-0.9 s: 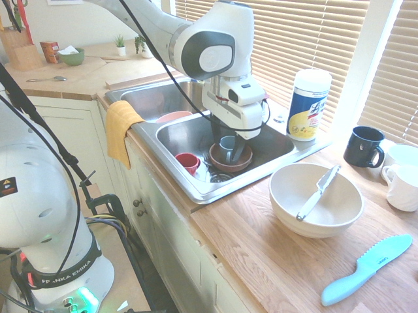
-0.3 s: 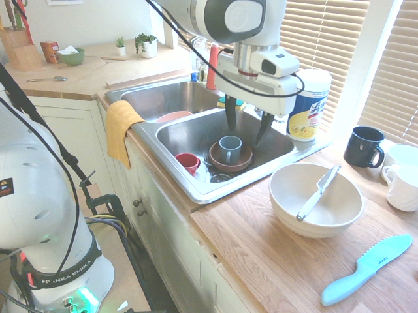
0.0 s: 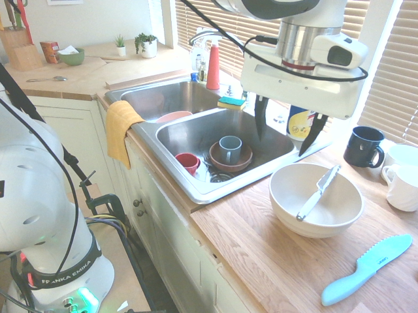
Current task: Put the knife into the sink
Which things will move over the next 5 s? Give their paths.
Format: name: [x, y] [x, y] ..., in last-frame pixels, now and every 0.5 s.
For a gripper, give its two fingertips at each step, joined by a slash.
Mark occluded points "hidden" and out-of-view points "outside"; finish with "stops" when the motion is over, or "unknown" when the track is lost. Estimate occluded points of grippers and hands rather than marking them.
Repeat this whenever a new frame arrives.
silver table knife: [319, 192] [319, 192] [319, 192] [319, 192] [319, 192] [317, 191] [316, 189] [310, 180] [272, 148] [238, 129] [227, 152]
black two-finger robot gripper: [261, 141]/[299, 156] [284, 174]/[324, 195] [289, 194]/[327, 217] [288, 199]/[324, 221] [290, 201]/[319, 220] [295, 204]/[309, 214] [298, 203]/[307, 211] [294, 192]/[303, 200] [261, 158]/[267, 164] [229, 137]/[234, 141] [214, 162]/[218, 167]

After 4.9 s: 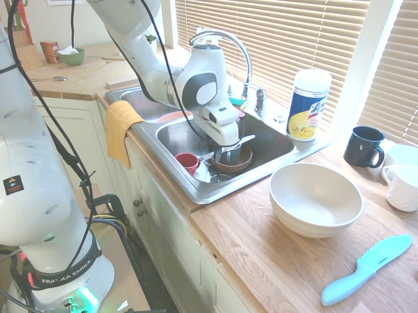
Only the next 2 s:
silver table knife: [227, 148] [228, 162] [228, 167] [228, 171] [228, 174]
black two-finger robot gripper: [214, 158]/[217, 163] [215, 171]/[219, 176] [214, 174]/[218, 180] [212, 176]/[218, 182] [211, 177]/[217, 184]

